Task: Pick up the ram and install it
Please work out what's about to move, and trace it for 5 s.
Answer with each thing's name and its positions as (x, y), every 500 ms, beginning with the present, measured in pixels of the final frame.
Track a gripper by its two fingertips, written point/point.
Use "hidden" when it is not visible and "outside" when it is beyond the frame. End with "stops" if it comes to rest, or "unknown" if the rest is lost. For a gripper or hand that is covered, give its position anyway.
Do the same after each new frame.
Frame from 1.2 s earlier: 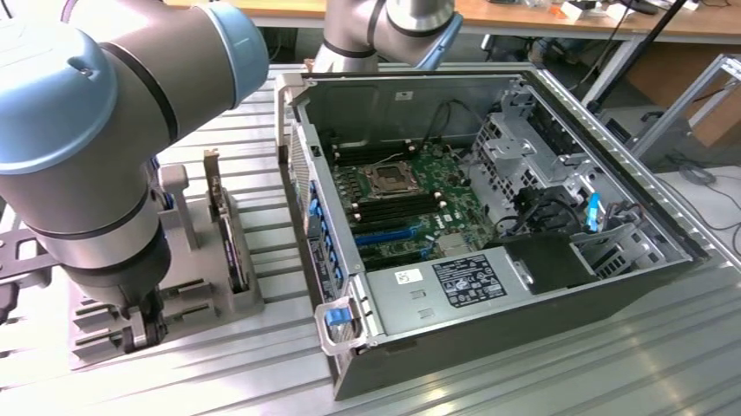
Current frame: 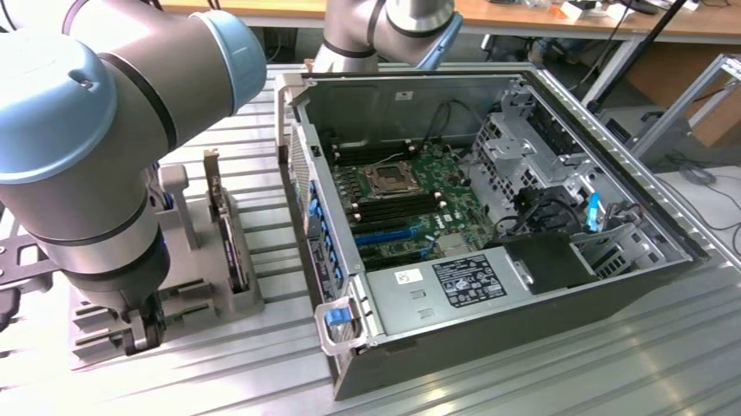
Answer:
gripper: (153, 315)/(156, 331) (154, 322)/(155, 324) (154, 322)/(155, 324) (153, 321)/(154, 323) (153, 320)/(153, 322) (152, 319)/(152, 321) (150, 317)/(151, 319) (149, 315)/(149, 317) (147, 313)/(147, 315) stops

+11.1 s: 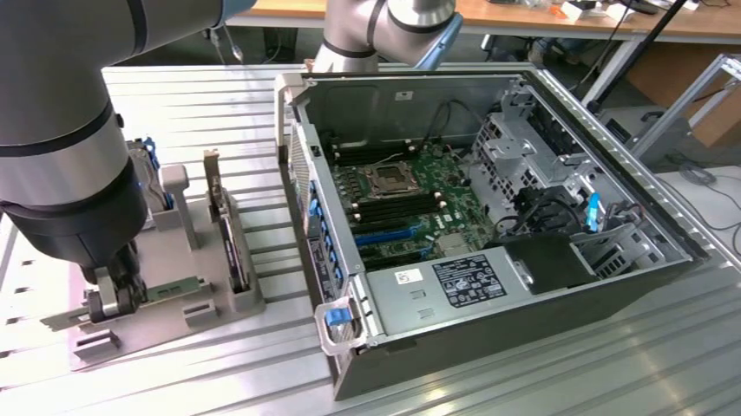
green RAM stick: (124, 304) (122, 302) (121, 300) (119, 298) (117, 296) (116, 295) (115, 294) (115, 293) (113, 292) stops
gripper: (134, 297)/(135, 299) (133, 295)/(133, 297) (131, 292)/(131, 294) (130, 290)/(130, 292) (128, 287)/(128, 289) (127, 286)/(127, 288) (126, 285)/(127, 287) stops

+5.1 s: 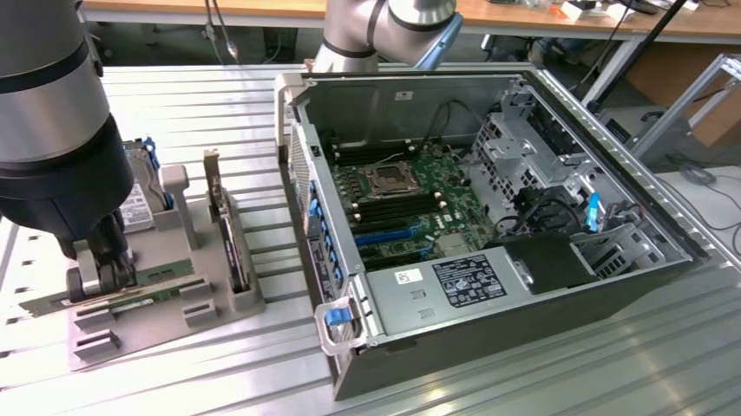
green RAM stick: (110, 288) (109, 286) (108, 285) (106, 283) (106, 282) (105, 281) (104, 280) (103, 279) (101, 278) stops
gripper: (123, 280)/(123, 282) (121, 278)/(122, 280) (120, 276)/(120, 278) (119, 275)/(119, 277) (118, 273)/(118, 275) (117, 272)/(118, 274) (117, 271)/(117, 273) (116, 270)/(116, 272) (115, 269)/(115, 271) stops

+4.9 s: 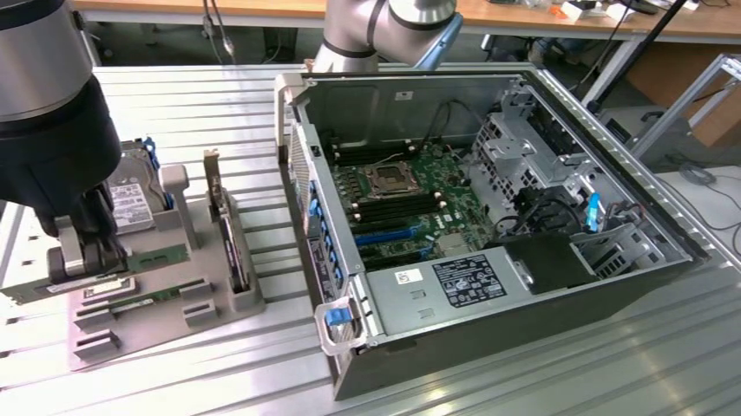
green RAM stick: (98, 274) (97, 272) (95, 270) (93, 268) (91, 266) (88, 264) (86, 262) (85, 260) (84, 259) stops
gripper: (113, 265)/(113, 268) (112, 264)/(112, 266) (110, 261)/(110, 263) (108, 259)/(109, 261) (107, 256)/(107, 258) (105, 253)/(105, 255) (103, 250)/(103, 252) (102, 249)/(102, 252) (102, 249)/(102, 251) (100, 247)/(100, 249) (98, 243)/(98, 246)

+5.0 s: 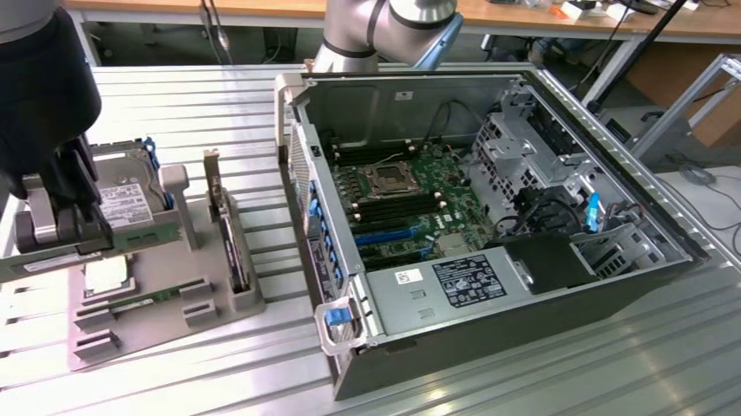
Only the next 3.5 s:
green RAM stick: (80, 255) (75, 251) (69, 245) (64, 239) (66, 238) (69, 237) stops
gripper: (98, 243)/(98, 246) (95, 238)/(95, 240) (92, 234)/(92, 236) (88, 228)/(88, 230) (85, 223)/(85, 226) (85, 223)/(85, 226) (91, 223)/(91, 225) (100, 222)/(100, 224)

